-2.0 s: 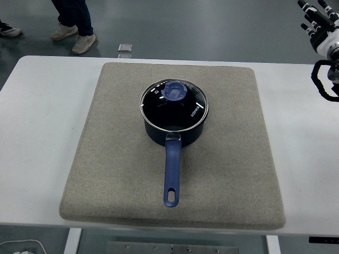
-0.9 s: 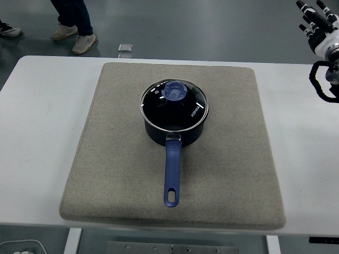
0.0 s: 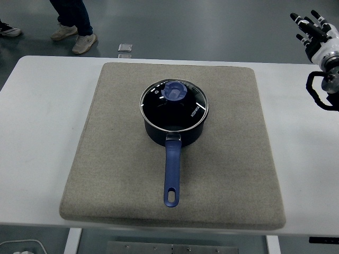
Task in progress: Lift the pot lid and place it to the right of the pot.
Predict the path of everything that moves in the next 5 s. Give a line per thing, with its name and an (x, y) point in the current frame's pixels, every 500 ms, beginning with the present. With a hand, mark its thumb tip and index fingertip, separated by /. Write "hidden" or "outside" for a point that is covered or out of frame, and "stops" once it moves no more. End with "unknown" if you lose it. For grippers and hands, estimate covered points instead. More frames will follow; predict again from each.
white and black robot hand: (291, 15)/(312, 11) (292, 14)/(313, 10) (290, 13)/(310, 9) outside outside outside outside outside (220, 21)/(190, 0) (215, 50)/(180, 9) (198, 75)/(160, 35)

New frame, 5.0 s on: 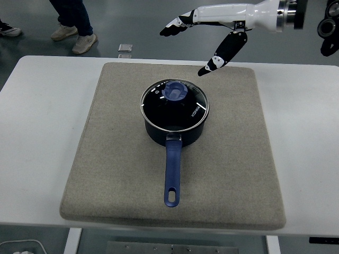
white and black robot hand: (199, 74)/(160, 34) (194, 85)/(156, 51) (196, 94)/(159, 64) (197, 99)/(157, 72) (198, 105)/(156, 82) (197, 104)/(155, 81) (191, 105)/(151, 82) (185, 109)/(146, 85) (183, 109)/(149, 89) (189, 104)/(151, 87) (187, 104)/(152, 89)

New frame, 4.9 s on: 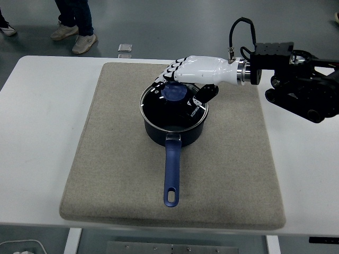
glass lid with blue knob: (174, 105) (177, 107) (178, 108) (178, 107) (177, 100) (191, 79) (213, 61) (235, 70) (251, 82) (257, 95) (257, 107)
white and black robot hand: (187, 104)/(150, 88) (185, 107)/(159, 97) (186, 107)/(160, 98) (186, 106)/(160, 96) (186, 98)/(160, 87) (196, 77)/(175, 67) (216, 59)/(198, 48) (236, 68)/(220, 59) (251, 80)/(235, 72) (258, 93)/(241, 84) (258, 105)/(242, 96)

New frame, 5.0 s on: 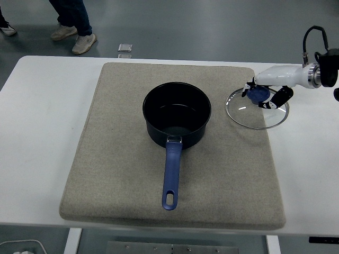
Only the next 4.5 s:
glass lid with blue knob: (257, 107) (248, 107) (245, 108) (242, 113) stops
white and black robot hand: (258, 105)/(242, 96) (249, 105)/(233, 96) (246, 105)/(230, 96) (254, 115)/(226, 90) (253, 100)/(225, 68) (320, 59)/(319, 26) outside (284, 3)/(315, 0) (277, 20)/(307, 2) (273, 21)/(299, 6)

